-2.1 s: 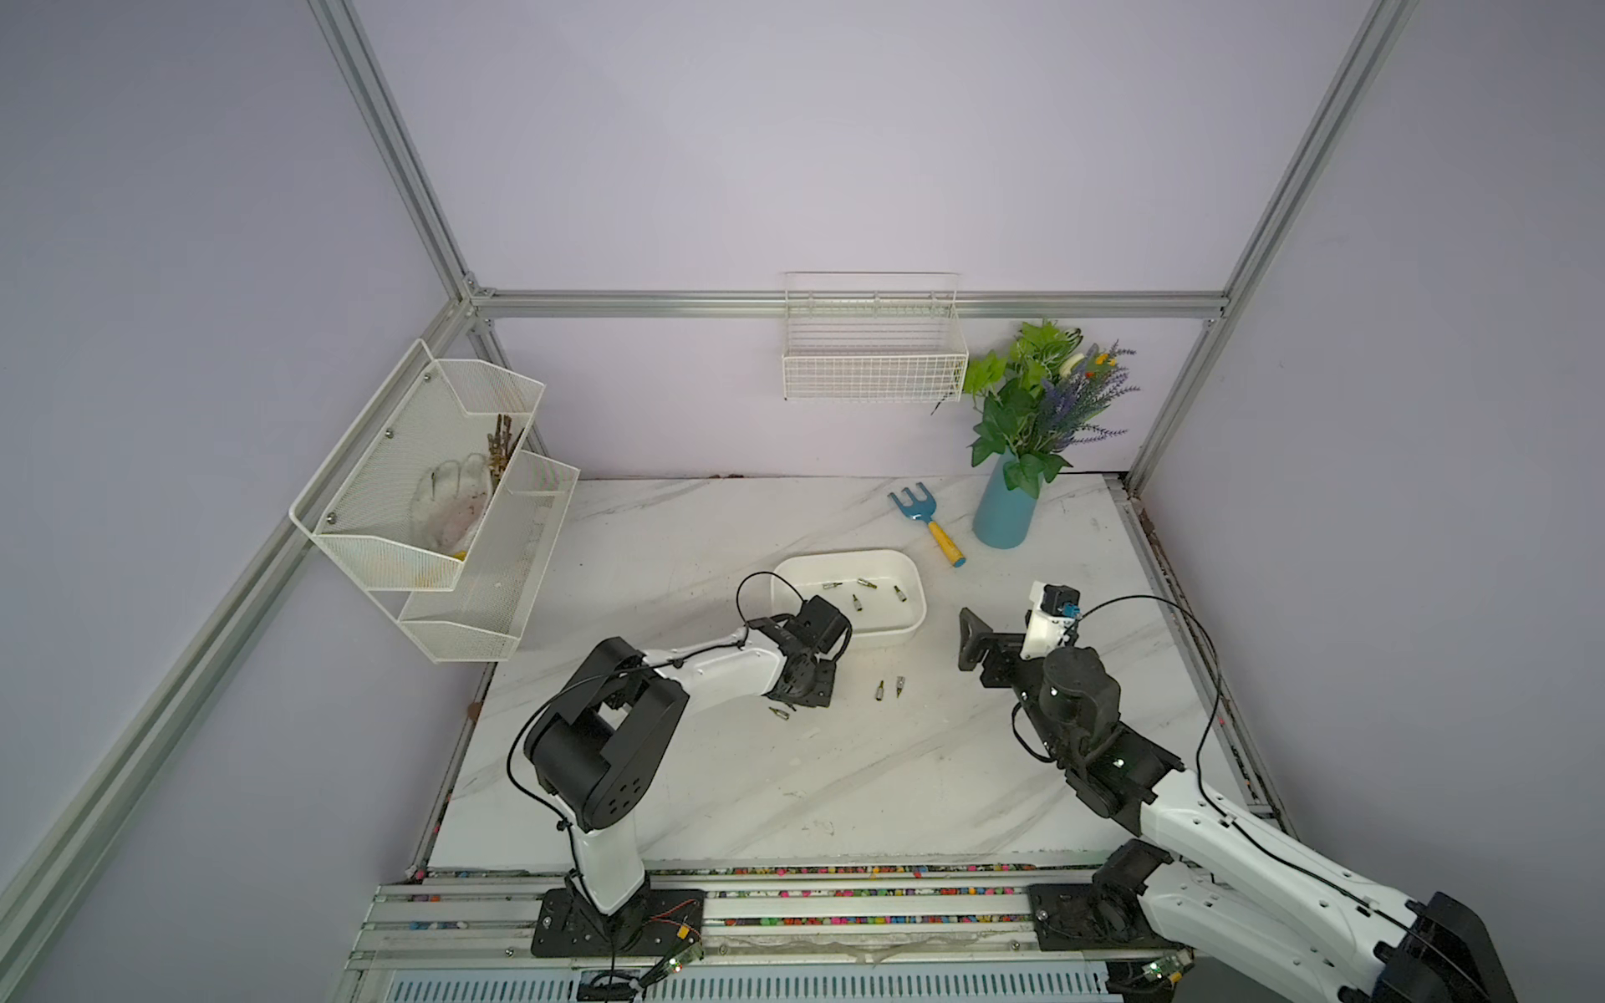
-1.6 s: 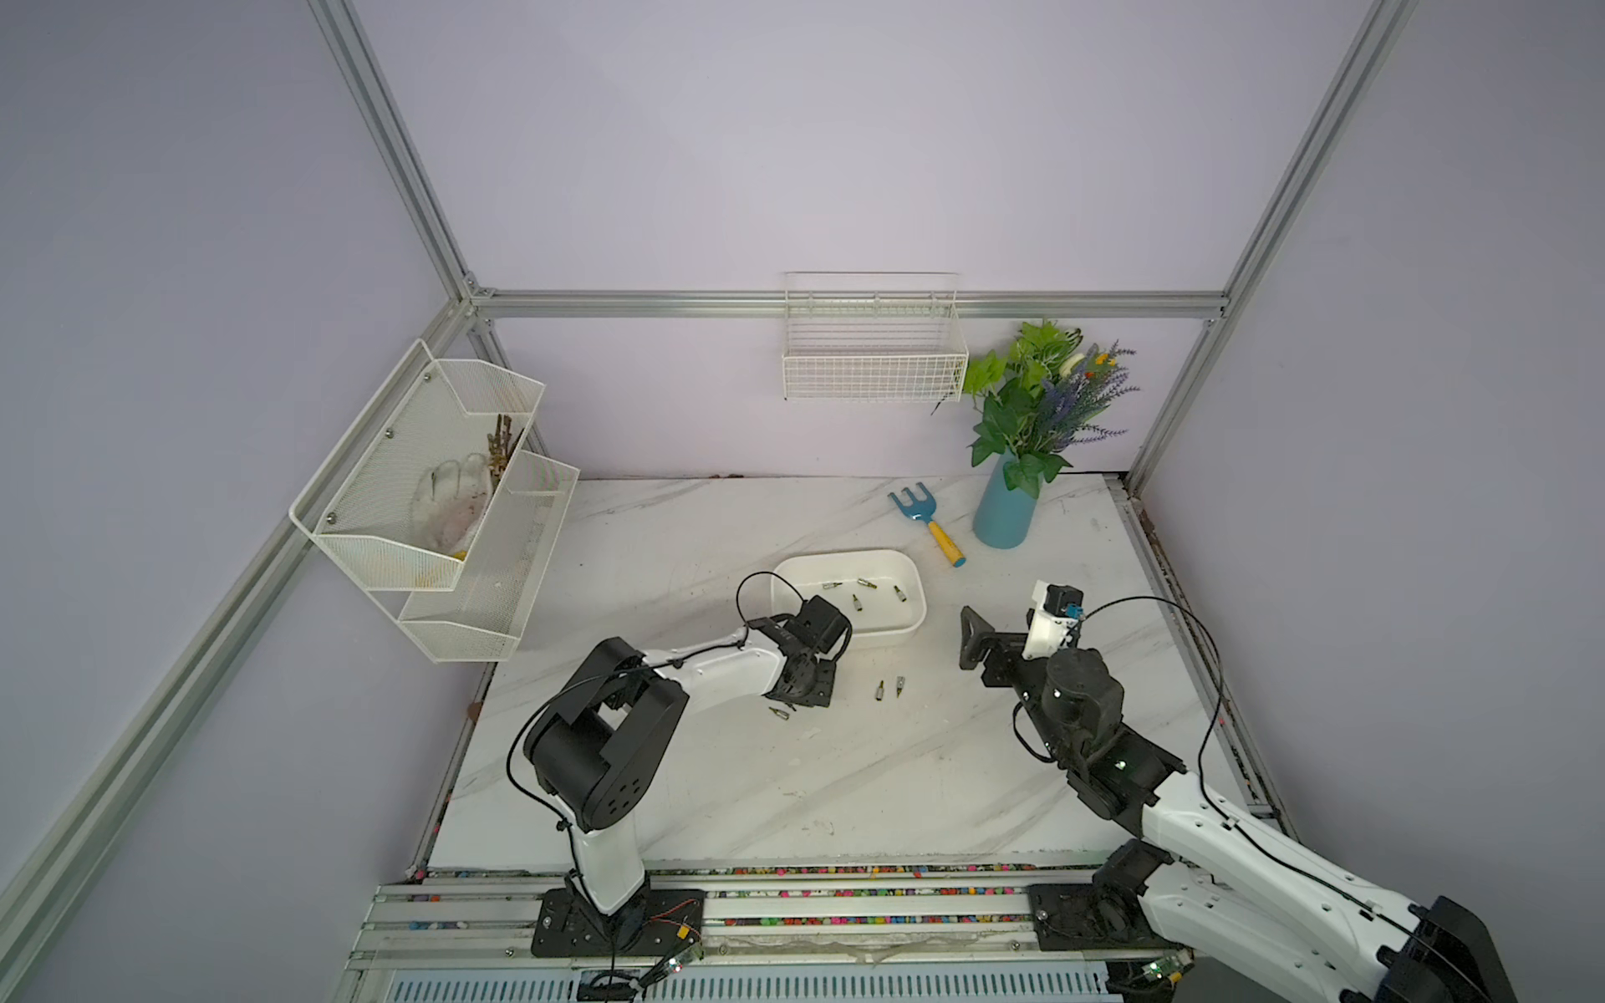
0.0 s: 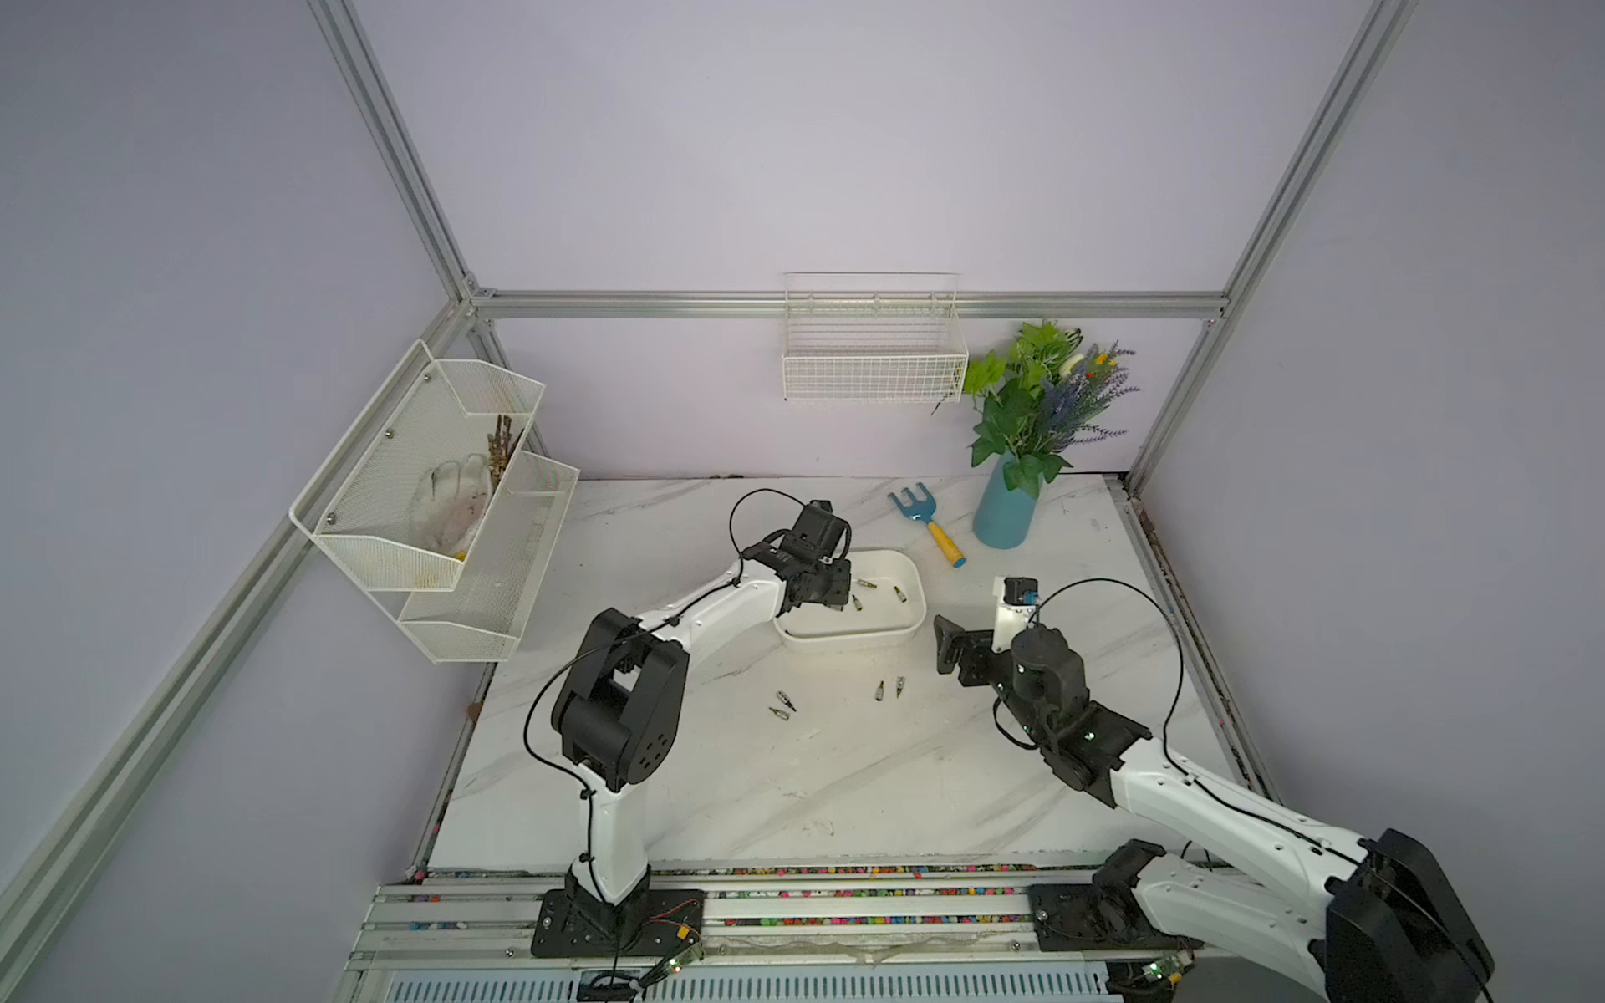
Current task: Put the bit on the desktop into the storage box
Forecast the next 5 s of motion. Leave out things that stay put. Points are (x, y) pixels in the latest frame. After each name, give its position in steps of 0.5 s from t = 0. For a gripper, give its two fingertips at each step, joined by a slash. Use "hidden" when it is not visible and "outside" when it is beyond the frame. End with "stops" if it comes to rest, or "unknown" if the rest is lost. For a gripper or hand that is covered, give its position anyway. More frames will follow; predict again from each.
small metal bit: (900, 685) (900, 685) hidden hidden hidden hidden hidden hidden hidden (855, 612) (855, 612)
robot's left gripper: (816, 579)/(845, 581) (767, 604)/(828, 606) (708, 653)/(771, 656) (706, 645)/(770, 648) (705, 646)/(770, 648) (705, 646)/(769, 649) (704, 646)/(768, 648) (704, 646)/(768, 648) (705, 643)/(769, 645) (697, 641)/(762, 641) (673, 642)/(740, 637)
robot's right gripper: (936, 619)/(995, 616) (904, 644)/(945, 639) (889, 676)/(912, 674) (892, 684)/(910, 682) (893, 682)/(906, 681) (898, 681)/(905, 680) (902, 673)/(908, 672) (876, 611)/(882, 611) (847, 591)/(867, 589) (867, 593)/(892, 590) (884, 666)/(909, 662)

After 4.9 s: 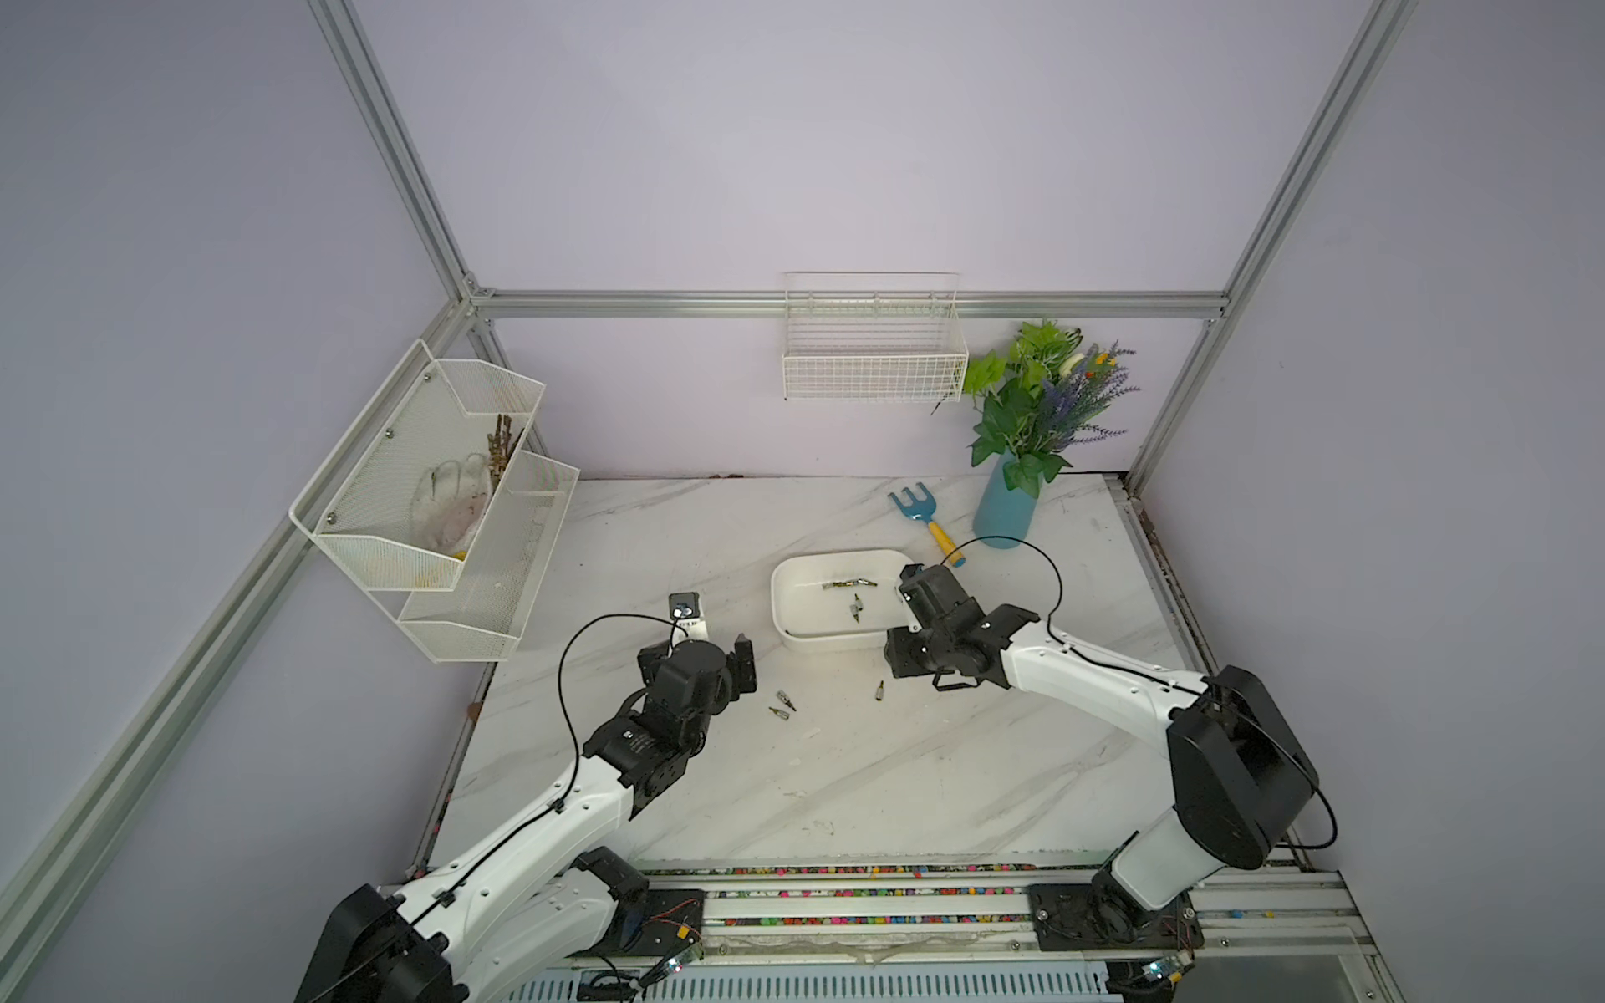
small metal bit: (880, 690) (880, 690) hidden hidden hidden hidden hidden hidden hidden (830, 613) (792, 625)
robot's left gripper: (675, 642)/(742, 638) (672, 641)/(740, 636) (672, 641)/(740, 636) (672, 641)/(740, 636) (672, 641)/(740, 636) (672, 641)/(740, 636) (672, 641)/(740, 636) (671, 643)/(738, 638) (673, 643)/(740, 638) (678, 642)/(744, 638) (704, 658)/(767, 654)
robot's right gripper: (884, 654)/(910, 651) (871, 689)/(895, 685) (864, 692)/(885, 689) (869, 692)/(886, 689) (876, 691)/(886, 689) (878, 692)/(888, 691) (884, 695)/(892, 693) (877, 651)/(886, 650) (853, 588)/(862, 588) (858, 580)/(883, 579) (908, 624)/(936, 621)

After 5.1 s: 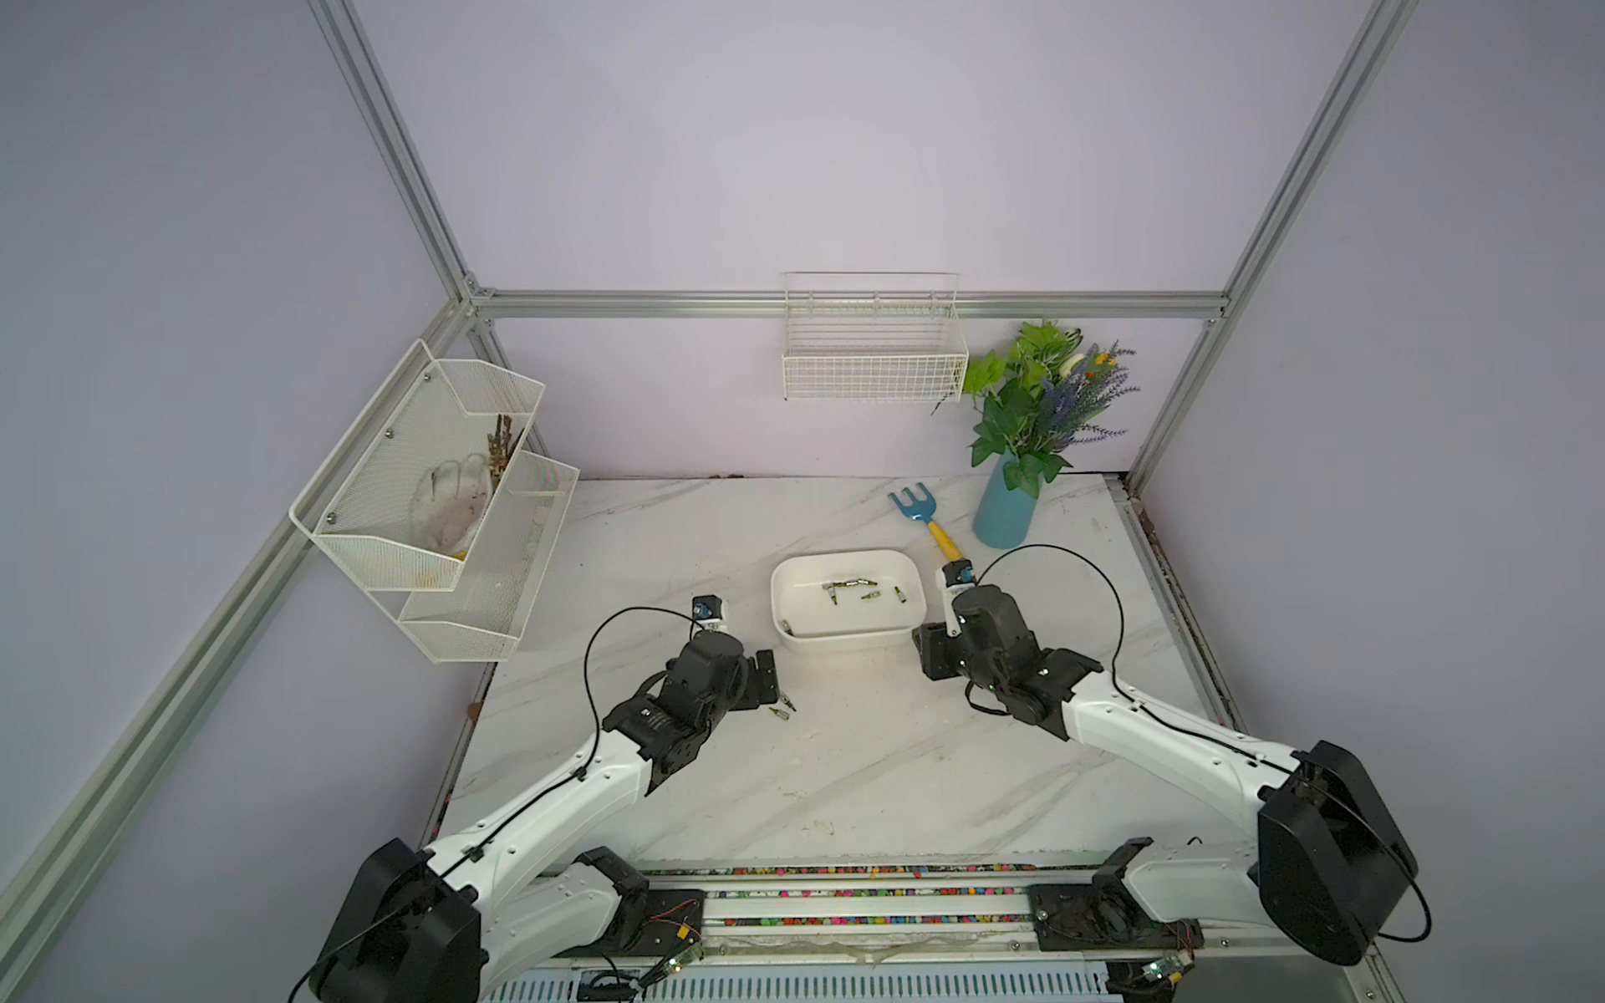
small metal bit: (787, 700) hidden hidden hidden hidden hidden hidden hidden hidden hidden (800, 604)
robot's left gripper: (710, 663)/(772, 659) (766, 683)/(812, 681) (771, 698)/(802, 696) (781, 695)/(806, 694) (795, 696)/(813, 695) (801, 696)/(813, 697) (803, 697)/(811, 698) (824, 650)/(833, 651) (827, 593)/(835, 594) (803, 581)/(843, 582) (711, 607)/(775, 598)
robot's right gripper: (913, 633)/(941, 628) (923, 629)/(951, 625) (925, 627)/(953, 624) (925, 627)/(954, 624) (925, 627)/(954, 624) (925, 627)/(954, 624) (925, 627)/(954, 624) (926, 625)/(955, 621) (928, 622)/(957, 619) (920, 628)/(948, 623) (862, 653)/(885, 643)

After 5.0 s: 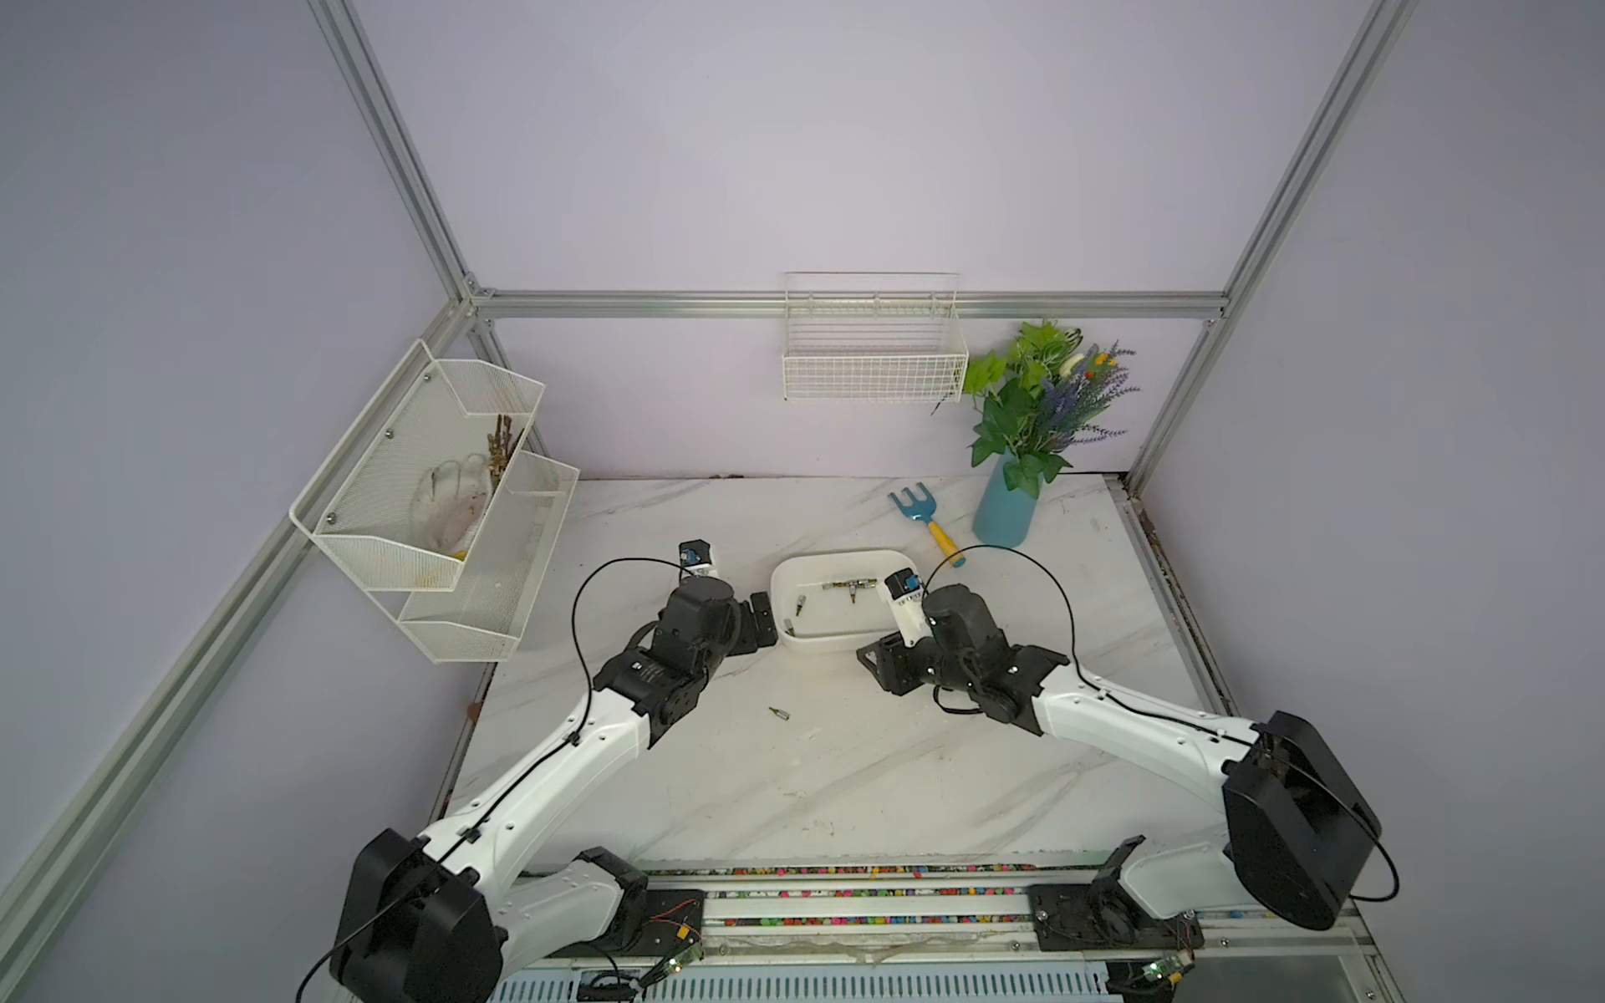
small metal bit: (780, 712) (780, 712) hidden hidden hidden hidden hidden hidden hidden (850, 607) (852, 606)
robot's left gripper: (705, 610)/(769, 601) (656, 667)/(722, 656) (639, 659)/(706, 644) (638, 659)/(705, 643) (639, 660)/(706, 644) (639, 660)/(706, 644) (639, 660)/(706, 644) (639, 660)/(706, 644) (645, 658)/(712, 644) (661, 653)/(727, 647) (661, 631)/(729, 630)
robot's right gripper: (857, 655)/(880, 645) (794, 698)/(814, 686) (767, 718)/(784, 705) (772, 721)/(786, 710) (775, 719)/(787, 710) (779, 716)/(787, 710) (791, 709)/(797, 705) (821, 640)/(827, 637) (850, 591)/(856, 590) (855, 586)/(883, 580) (945, 595)/(1013, 591)

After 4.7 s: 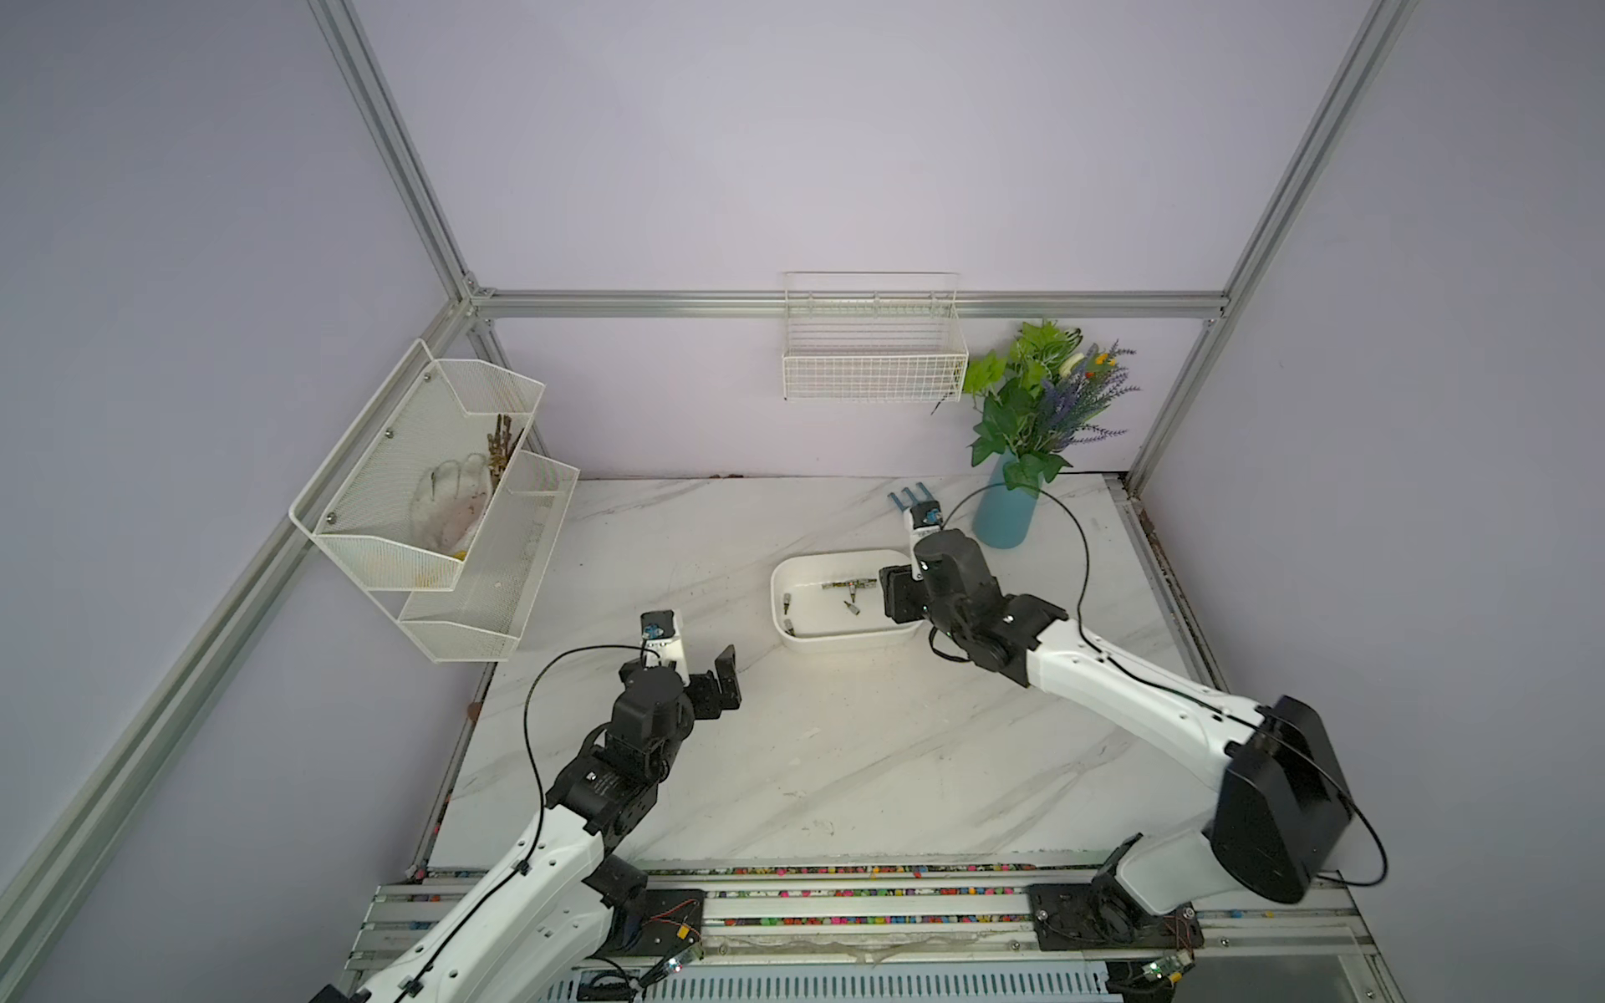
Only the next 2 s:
robot's left gripper: (666, 652)/(732, 649) (650, 621)/(719, 617) (601, 616)/(671, 610) stops
robot's right gripper: (880, 574)/(918, 568) (971, 610)/(1041, 610) (988, 620)/(1059, 617) (1012, 619)/(1083, 620) (1018, 605)/(1084, 608)

